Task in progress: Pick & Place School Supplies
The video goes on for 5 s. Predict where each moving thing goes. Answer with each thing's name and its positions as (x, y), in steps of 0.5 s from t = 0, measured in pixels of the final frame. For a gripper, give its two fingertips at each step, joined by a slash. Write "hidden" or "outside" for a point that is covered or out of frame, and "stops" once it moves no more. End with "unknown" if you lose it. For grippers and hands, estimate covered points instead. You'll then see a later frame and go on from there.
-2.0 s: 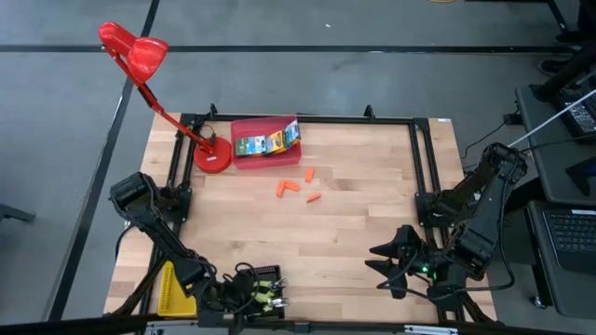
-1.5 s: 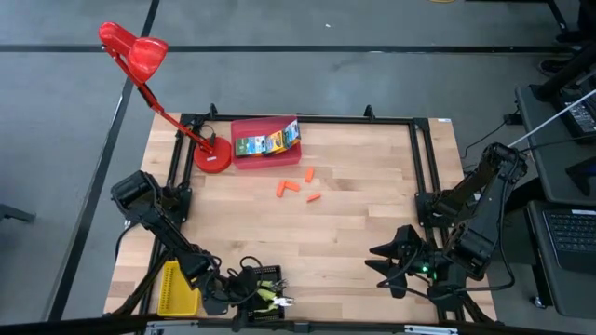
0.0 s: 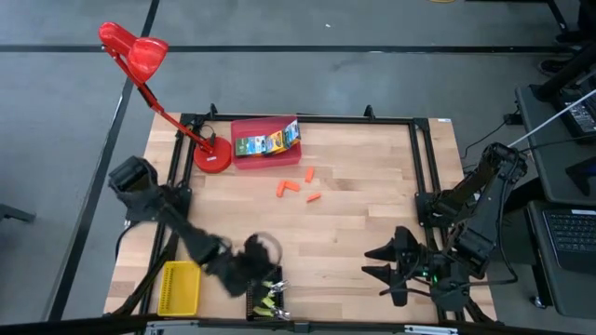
orange eraser: (314, 197) (314, 197) (314, 197) (314, 197) (310, 199) (281, 226) (214, 264) hidden hidden hidden hidden
robot's left gripper: (281, 267)/(281, 269) (302, 202)/(304, 213) (307, 196)/(309, 205) (314, 195)/(316, 202) (312, 197)/(313, 198) (278, 230)/(279, 231) (212, 264)/(213, 266) (183, 283)/(183, 285) (188, 273)/(192, 284) (224, 255)/(227, 268) (258, 225)/(262, 237)
robot's right gripper: (362, 269)/(365, 255) (365, 252)/(371, 241) (366, 247)/(371, 237) (366, 249)/(370, 239) (366, 250)/(370, 240) (366, 253)/(370, 241) (367, 255)/(371, 243) (368, 257)/(371, 243) (387, 243)/(390, 229) (410, 198)/(411, 186) (413, 197)/(413, 184)

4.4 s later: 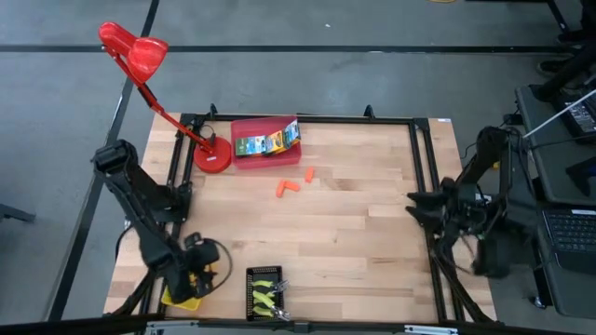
robot's left gripper: (215, 260)/(218, 273) (248, 234)/(252, 246) (271, 186)/(277, 195) (279, 183)/(285, 191) (280, 187)/(280, 187) (294, 198)/(293, 202) (291, 183)/(286, 196) (293, 182)/(289, 193) (294, 181)/(290, 190) (297, 188)/(295, 193) (295, 191)/(294, 193)
robot's right gripper: (407, 208)/(408, 196) (418, 191)/(417, 178) (405, 215)/(404, 205) (405, 222)/(403, 212) (405, 227)/(404, 216) (404, 235)/(403, 223) (403, 241)/(401, 229) stops

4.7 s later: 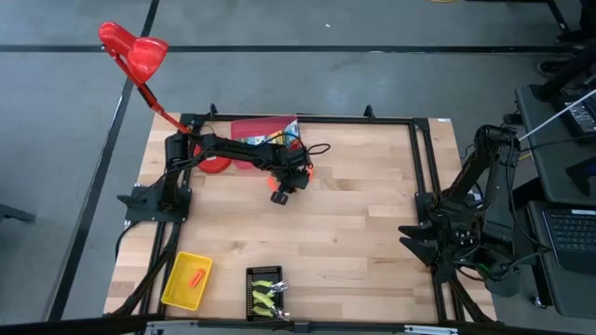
robot's left gripper: (296, 189)/(294, 192) (298, 193)/(297, 196) (283, 215)/(282, 218) (249, 242)/(249, 245) (206, 264)/(208, 267) (195, 271)/(200, 277) (211, 268)/(218, 280) (287, 202)/(293, 211) (295, 155)/(300, 165) (311, 164)/(321, 169) (307, 163)/(318, 168)
robot's right gripper: (400, 239)/(399, 228) (401, 240)/(400, 229) (398, 270)/(396, 258) (398, 275)/(397, 261) (402, 275)/(401, 261) (412, 275)/(410, 259) stops

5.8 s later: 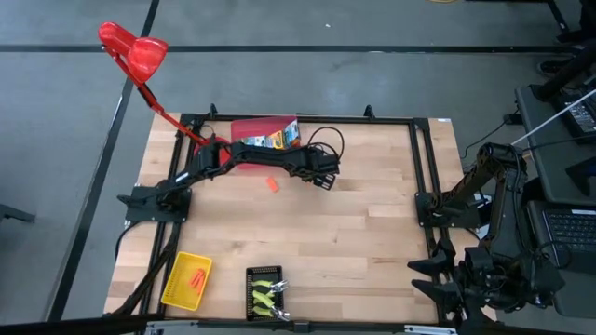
orange eraser: hidden hidden hidden hidden hidden (271, 194) (250, 216) (224, 245) (208, 261) (196, 275) (197, 278)
robot's left gripper: (306, 172)/(316, 177) (307, 173)/(315, 177) (306, 179)/(314, 182) (308, 181)/(311, 182) (292, 191)/(295, 193) (268, 200)/(271, 201) (251, 211)/(254, 212) (224, 249)/(227, 251) (188, 272)/(191, 274) (189, 273)/(198, 282) (250, 215)/(261, 220)
robot's right gripper: (412, 281)/(408, 264) (412, 284)/(408, 267) (413, 291)/(408, 273) (418, 313)/(415, 291) outside/(418, 313) (438, 291)/(435, 267) (422, 245)/(415, 228) (410, 230)/(404, 217) (415, 220)/(407, 207) (415, 219)/(407, 206) (421, 216)/(412, 203)

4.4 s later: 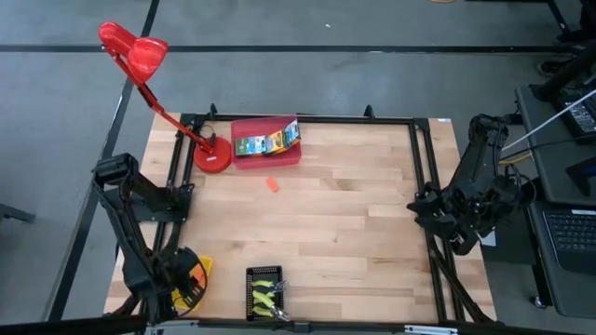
robot's left gripper: (188, 275)/(196, 282) (240, 239)/(250, 248) (264, 175)/(275, 174) (268, 186)/(279, 184) (269, 187)/(277, 185) (265, 186)/(266, 185) (267, 190)/(270, 190) (268, 184)/(276, 184) (272, 183)/(278, 183) (268, 184)/(274, 185) (268, 185)/(269, 185)
robot's right gripper: (415, 220)/(407, 207) (419, 217)/(411, 204) (421, 216)/(412, 203) (420, 217)/(412, 205) (420, 224)/(411, 211) (420, 225)/(411, 213) (420, 225)/(412, 212) (422, 225)/(413, 212) (422, 225)/(413, 213) (422, 231)/(412, 218) (421, 233)/(411, 221)

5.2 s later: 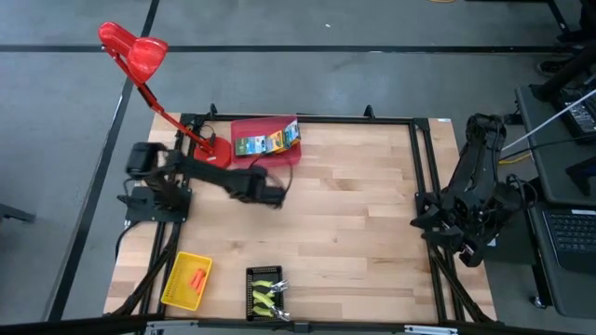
robot's left gripper: (257, 190)/(258, 190) (196, 253)/(198, 254) (185, 286)/(187, 288) (202, 268)/(207, 283) (266, 184)/(266, 194) (244, 183)/(243, 193) (234, 189)/(233, 198) (237, 183)/(237, 191) stops
robot's right gripper: (421, 236)/(411, 223) (422, 239)/(412, 226) (424, 236)/(413, 223) (427, 232)/(416, 219) (437, 227)/(423, 214) (446, 236)/(432, 219) (455, 241)/(441, 222) (454, 246)/(439, 227) (402, 237)/(389, 223) (389, 234)/(375, 223) (393, 226)/(382, 215)

